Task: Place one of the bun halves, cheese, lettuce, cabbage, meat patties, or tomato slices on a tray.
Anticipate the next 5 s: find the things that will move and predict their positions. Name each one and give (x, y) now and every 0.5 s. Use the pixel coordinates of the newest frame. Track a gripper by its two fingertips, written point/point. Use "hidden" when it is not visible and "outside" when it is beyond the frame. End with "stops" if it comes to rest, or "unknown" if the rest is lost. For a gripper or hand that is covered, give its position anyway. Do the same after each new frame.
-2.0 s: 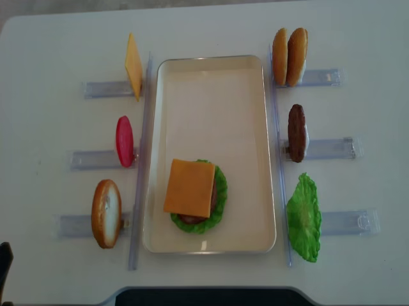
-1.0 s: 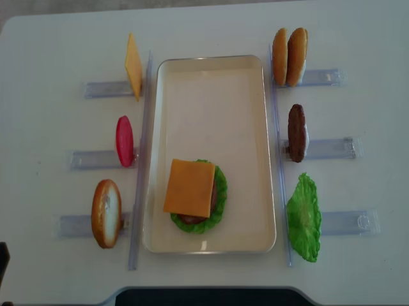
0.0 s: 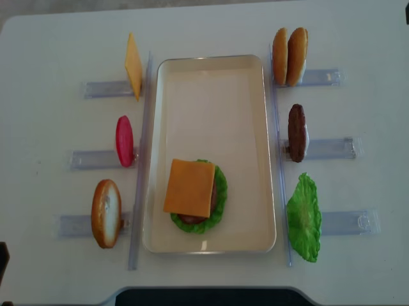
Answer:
right gripper: (407, 24)/(408, 23) outside outside (291, 4)/(315, 1) (289, 4)/(316, 2) (280, 18)/(308, 16) (275, 22)/(303, 21) (270, 34)/(298, 33) (266, 48)/(294, 47) (264, 56)/(291, 55) (267, 60)/(289, 58)

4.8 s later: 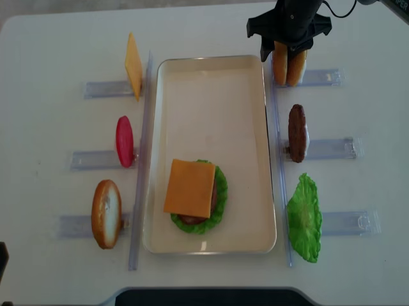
sesame top bun: (280, 57) (281, 57) (281, 57) (282, 51) (292, 30) hidden hidden hidden (383, 42) (401, 119) (380, 147)
right gripper: (263, 61)/(289, 59) (273, 59)/(289, 58) (273, 59)/(289, 58) (276, 53)/(292, 51) (285, 33)/(302, 31) outside outside outside outside (394, 123)/(396, 128) (376, 152)/(378, 156)

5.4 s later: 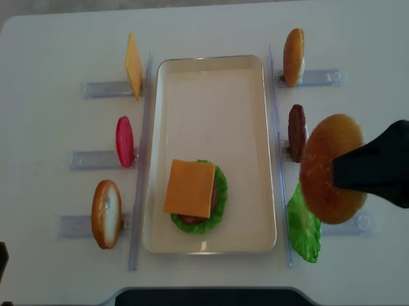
sesame top bun: (333, 169) (259, 183) (249, 180) (235, 177) (226, 174) (213, 181) (195, 187) (191, 187) (191, 186) (191, 184) (191, 182)
right gripper: (334, 173)/(334, 177) (270, 185)/(271, 189) (257, 182)/(259, 186) (240, 174)/(242, 179) (230, 169)/(233, 174) (217, 176)/(220, 181) (198, 180)/(201, 186) (193, 181)/(196, 186) (193, 180)/(195, 185) (193, 178)/(195, 183) (192, 176)/(195, 182)

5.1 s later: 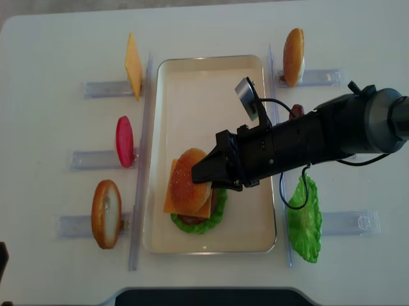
right gripper: (192, 175)/(195, 181) (192, 176)/(194, 182) (191, 178)/(194, 184) (196, 178)/(201, 184) (207, 175)/(211, 179) (227, 166)/(230, 171) (311, 156)/(313, 162) (378, 150)/(379, 155) (402, 146)/(403, 152) outside outside

